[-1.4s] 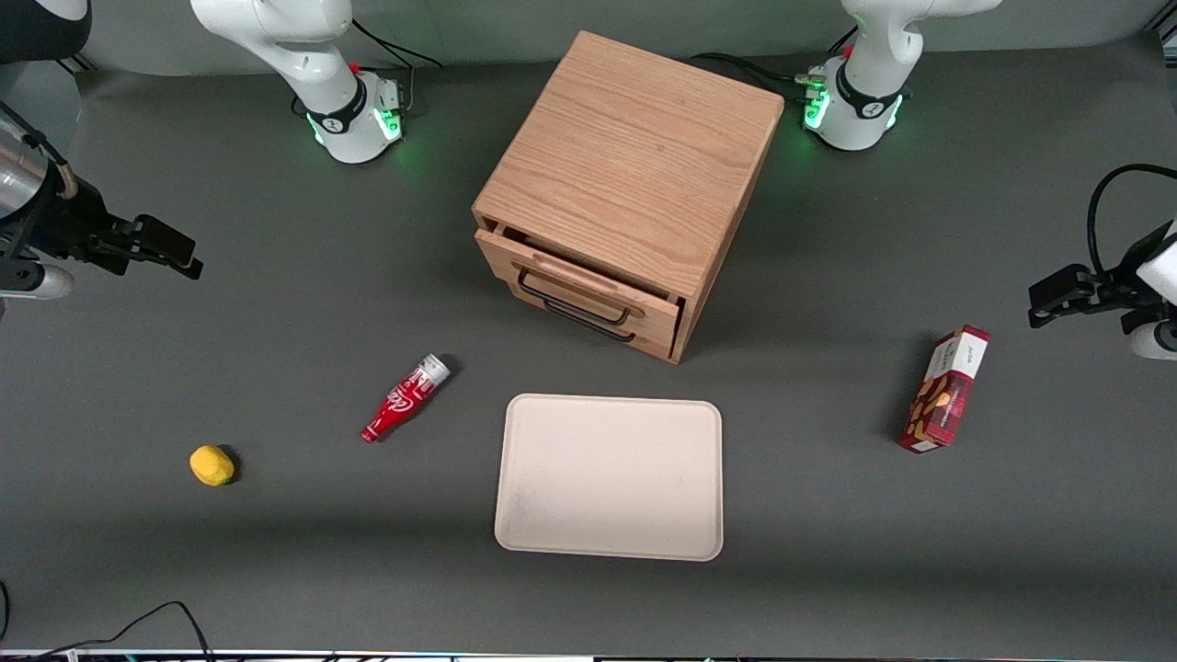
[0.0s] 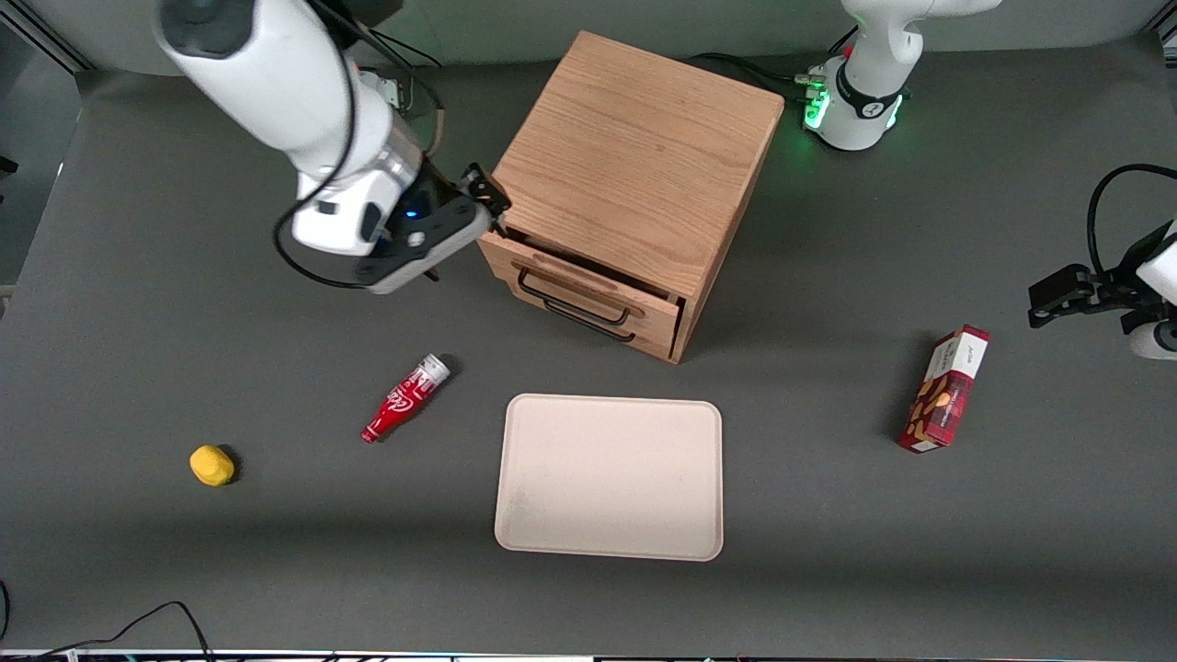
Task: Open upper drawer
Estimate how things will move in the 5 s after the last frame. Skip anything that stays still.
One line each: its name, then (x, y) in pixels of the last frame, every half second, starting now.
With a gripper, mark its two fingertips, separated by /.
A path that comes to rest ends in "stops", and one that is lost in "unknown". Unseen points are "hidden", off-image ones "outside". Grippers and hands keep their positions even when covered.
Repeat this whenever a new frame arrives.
wooden upper drawer with black handle: (618, 202) (618, 202) (618, 202) (620, 198) (617, 204) (602, 232) (581, 270) (561, 303) (546, 326) stops
gripper: (440, 275)/(502, 234) (491, 324)/(537, 271) (527, 346)/(566, 296) (541, 337)/(576, 288) (544, 354)/(579, 306) (516, 384)/(552, 336) (479, 426)/(520, 378) (452, 456)/(495, 408) (432, 477)/(476, 429) (432, 483)/(477, 435) (423, 495)/(470, 448)

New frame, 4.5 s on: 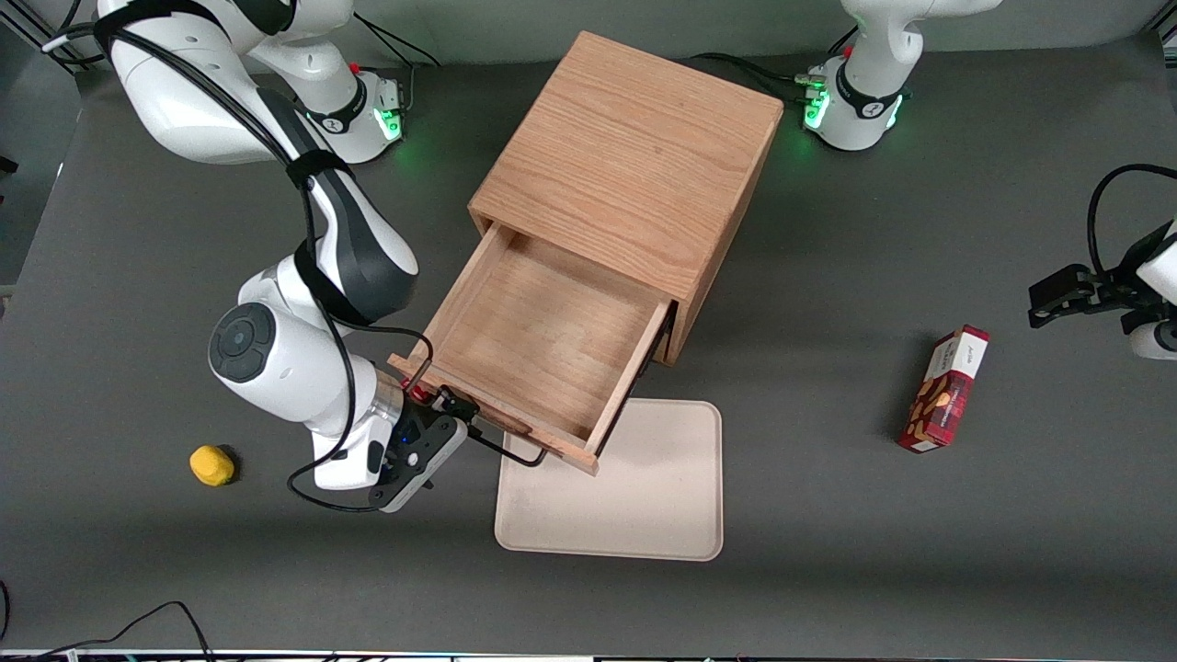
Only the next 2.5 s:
gripper: (432, 483)/(477, 435) (423, 495)/(470, 448) (432, 496)/(478, 451) (430, 485)/(474, 441) (404, 479)/(450, 436) (269, 482)/(329, 440)

